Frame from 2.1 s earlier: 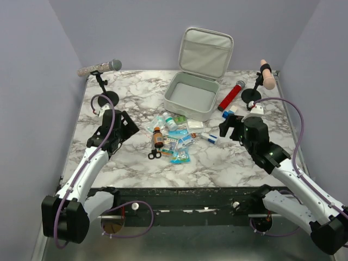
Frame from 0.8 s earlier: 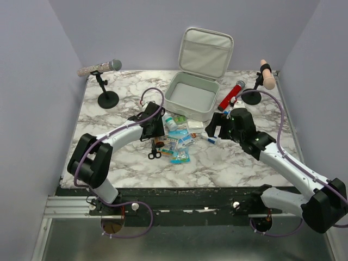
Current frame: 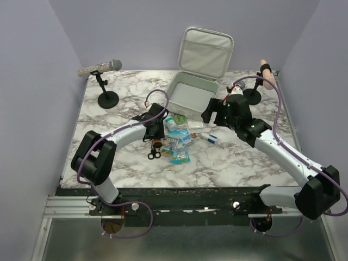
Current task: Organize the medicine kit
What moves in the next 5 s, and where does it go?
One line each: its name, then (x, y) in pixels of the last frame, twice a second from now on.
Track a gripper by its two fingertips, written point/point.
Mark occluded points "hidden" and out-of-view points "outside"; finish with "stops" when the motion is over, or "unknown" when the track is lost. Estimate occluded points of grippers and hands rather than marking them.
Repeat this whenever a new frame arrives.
grey medicine case: (198, 75) (198, 75) (198, 75) (199, 77) (201, 83) stops
brown bottle with orange cap: (157, 138) (156, 134) hidden hidden hidden hidden (184, 97) (185, 97) stops
white and blue bandage roll: (209, 138) (209, 138) (209, 138) (211, 139) (219, 146) stops
white gauze packet: (195, 125) (195, 125) (196, 125) (197, 127) (204, 134) stops
small green packet: (180, 119) (180, 119) (180, 119) (181, 120) (184, 126) stops
robot's left gripper: (153, 137)/(161, 136) (153, 128)/(160, 128) (159, 108)/(166, 110) (170, 89)/(176, 93) (178, 84)/(184, 88) (182, 91)/(188, 94) (179, 92)/(185, 95) (173, 85)/(188, 90) (152, 110)/(169, 109) (159, 122)/(172, 116) (162, 126)/(173, 121)
robot's right gripper: (203, 115)/(219, 116) (202, 109)/(218, 111) (200, 96)/(211, 98) (199, 108)/(210, 110) (201, 105)/(216, 109) (211, 112)/(226, 116) (213, 122)/(228, 126) (213, 122)/(228, 126) (214, 125)/(229, 129) (214, 127)/(229, 131) (214, 128)/(229, 131)

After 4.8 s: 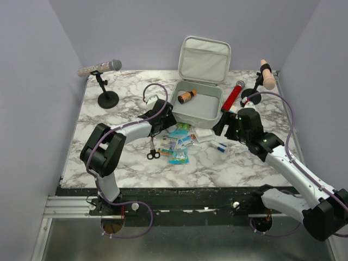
white bottle with teal label: (169, 124) (169, 124) hidden hidden hidden hidden hidden (188, 102) stops
robot's left gripper: (160, 127)/(173, 121) (164, 124)/(171, 122) (160, 115)/(166, 114) (187, 88)/(193, 91) (188, 99)/(192, 103) (188, 99)/(194, 106) (184, 93)/(192, 99) (181, 93)/(192, 99) (171, 101)/(183, 107) (154, 127)/(170, 126) (158, 135)/(173, 133)
robot's right gripper: (214, 128)/(229, 131) (214, 128)/(229, 131) (214, 128)/(229, 131) (215, 126)/(230, 130) (214, 129)/(229, 132) (214, 129)/(228, 132) (214, 130)/(229, 133) (214, 131)/(229, 135) (215, 132)/(230, 135) (216, 135)/(231, 138) (216, 146)/(232, 148)

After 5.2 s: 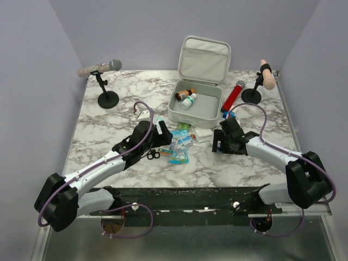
white and blue bandage roll: (219, 146) (211, 145) (209, 145) (209, 145) hidden hidden (200, 98) (198, 99) (199, 101) stops
robot's left gripper: (157, 137)/(172, 135) (158, 138)/(173, 136) (159, 138)/(174, 137) (160, 139)/(174, 138) (160, 138)/(174, 137) (157, 137)/(172, 136) (152, 137)/(167, 135) (148, 139)/(163, 136) stops
robot's right gripper: (214, 150)/(229, 151) (204, 151)/(219, 150) (206, 146)/(222, 142) (203, 146)/(217, 141) (206, 156)/(211, 154) (201, 122)/(205, 122) (196, 98)/(199, 99) (195, 98)/(198, 100) (190, 98)/(200, 102) (193, 98)/(206, 102) (200, 117)/(213, 117)

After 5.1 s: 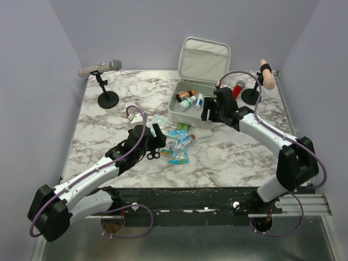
grey medicine case: (200, 83) (200, 83) (200, 84) (200, 84) (200, 84) (200, 84) (200, 84) (200, 84) (200, 99) (200, 115) (200, 118)
brown bottle with orange cap: (186, 95) (186, 95) (185, 95) (185, 95) (185, 95) (185, 95) (185, 95) (185, 95) (186, 102) (188, 112) (187, 115)
white bottle with teal label: (187, 103) (187, 103) (186, 103) (186, 103) (186, 103) (186, 103) (186, 103) (186, 103) (187, 111) (188, 121) (188, 124)
white and blue bandage roll: (199, 102) (199, 101) (199, 101) (199, 102) (199, 102) (199, 102) (199, 102) hidden hidden hidden (201, 125)
white gauze packet: (204, 134) (204, 134) (205, 136) (207, 132) (208, 103) (208, 98) (209, 102) hidden hidden hidden (212, 128)
black-handled scissors: (153, 148) (153, 148) (153, 148) (153, 148) (153, 148) (153, 148) (153, 148) (153, 148) (149, 150) (144, 152) (143, 152)
striped pack of plasters: (168, 145) (168, 145) (168, 145) (168, 145) (168, 145) (168, 145) (168, 145) (168, 145) (165, 150) (161, 155) (161, 156)
long blue plastic pouch: (178, 147) (178, 147) (178, 147) (178, 147) (178, 147) (178, 147) (178, 147) (178, 147) (176, 156) (173, 166) (172, 169)
bag of blue and white wipes: (185, 141) (185, 141) (185, 141) (185, 141) (184, 142) (184, 142) (184, 142) (184, 142) (181, 151) (178, 161) (177, 165)
small green packet: (183, 127) (183, 127) (183, 127) (183, 127) (183, 127) (183, 127) (183, 127) (183, 127) (180, 135) (178, 145) (178, 148)
tiny red tin: (192, 136) (192, 136) (192, 136) (192, 136) (192, 136) (192, 136) (192, 136) (192, 136) (190, 142) (187, 149) (187, 151)
robot's left gripper: (150, 140)/(165, 137) (153, 141)/(168, 138) (152, 142)/(167, 139) (152, 142)/(167, 139) (153, 142)/(167, 139) (151, 141)/(166, 139) (150, 141)/(165, 138) (150, 141)/(165, 139) (150, 142)/(166, 139) (151, 142)/(166, 139) (153, 128)/(169, 126)
robot's right gripper: (202, 116)/(215, 117) (205, 133)/(219, 134) (207, 135)/(211, 135) (213, 142)/(213, 142) (211, 106)/(211, 106) (214, 102)/(214, 102) (208, 100)/(218, 104) (193, 109)/(201, 109) (195, 127)/(203, 127) (198, 140)/(205, 139) (195, 124)/(206, 124)

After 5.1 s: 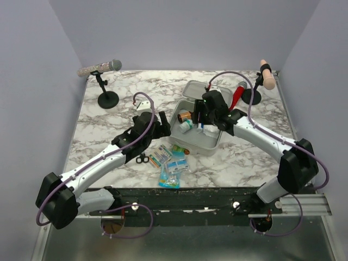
white bottle with teal label: (188, 125) (188, 126) (187, 126) (191, 125) stops
robot's left gripper: (153, 127)/(169, 125) (149, 135)/(165, 132) stops
robot's right gripper: (192, 118)/(203, 118) (184, 125)/(195, 128) (185, 122)/(193, 124) (189, 124)/(201, 125) (186, 104)/(195, 105) (182, 110)/(193, 115) (182, 112)/(192, 118) (185, 114)/(192, 117) (183, 116)/(189, 118) (179, 113)/(190, 117) (192, 126)/(202, 128)

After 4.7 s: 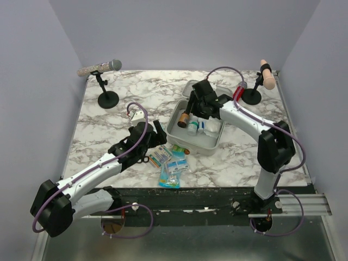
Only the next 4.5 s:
white bottle with teal label: (193, 126) (193, 126) (190, 123) (187, 118) stops
white and blue bandage roll: (201, 125) hidden hidden (198, 122) (198, 122) (197, 122) stops
robot's right gripper: (186, 113)/(197, 116) (191, 126)/(200, 128) (188, 124)/(193, 126) (185, 118)/(190, 120) (187, 112)/(198, 117) (197, 126)/(203, 128) (194, 122)/(198, 123) (191, 120)/(203, 124) (201, 121)/(202, 121) (207, 127)/(208, 127)

